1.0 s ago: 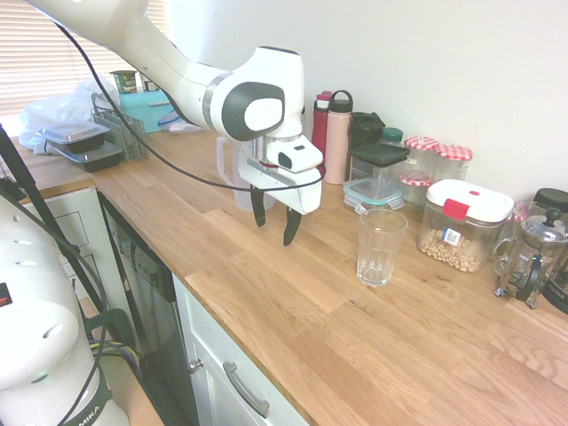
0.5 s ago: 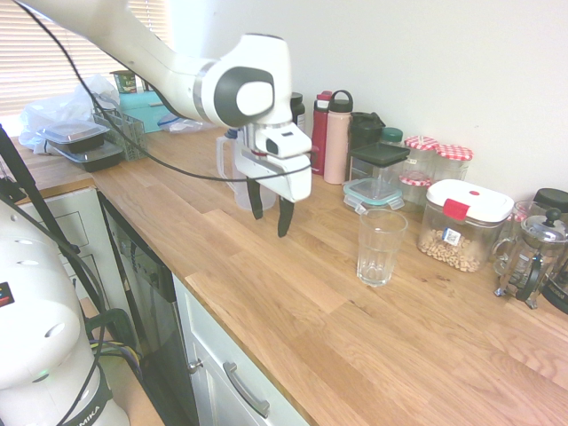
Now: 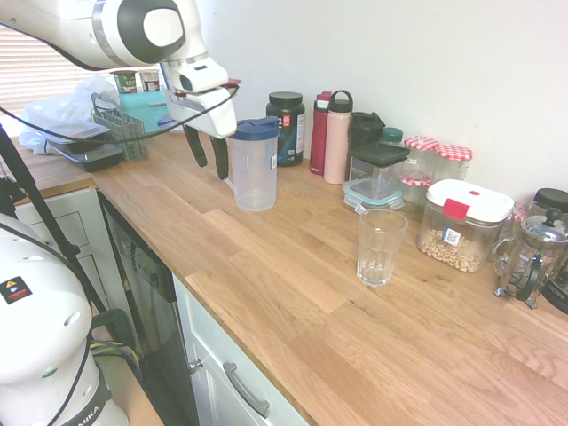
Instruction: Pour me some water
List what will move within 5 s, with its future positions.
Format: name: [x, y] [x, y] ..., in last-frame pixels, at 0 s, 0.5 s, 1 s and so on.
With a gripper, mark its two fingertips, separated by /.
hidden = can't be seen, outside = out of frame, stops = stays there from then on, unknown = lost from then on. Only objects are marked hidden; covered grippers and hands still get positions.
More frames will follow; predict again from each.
clear pitcher with blue lid: [252, 164] [252, 164] [252, 164] [252, 164] [253, 163] [261, 156] [269, 149] [307, 186] [357, 228] [380, 249] [399, 267]
gripper: [225, 172]/[205, 162] [212, 153]/[195, 144] [232, 159]/[217, 150] [234, 159]/[226, 153] [229, 156]/[227, 154] [231, 148]/[229, 147] [254, 141]/[252, 140] [287, 164]/[283, 163] [336, 210]/[331, 208] [406, 230]/[401, 229] [399, 228]/[394, 227]

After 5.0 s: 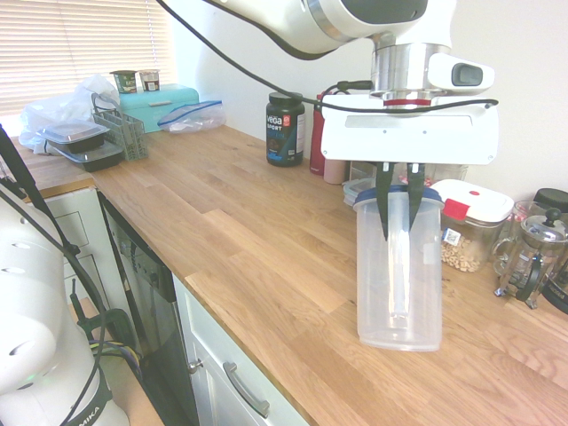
clear pitcher with blue lid: [399, 267] [412, 259] [412, 251] [411, 229] [377, 207] [329, 182] [249, 157] [241, 164] [251, 169] [263, 169] [265, 167]
gripper: [399, 228]/[394, 227] [412, 213]/[407, 213] [412, 204]/[406, 204] [409, 206]/[403, 205] [395, 203]/[390, 201] [291, 153]/[287, 152] [215, 143]/[213, 142] [214, 153]/[213, 152] [229, 157]/[228, 155] [240, 159]/[239, 158] [242, 161]/[238, 157]

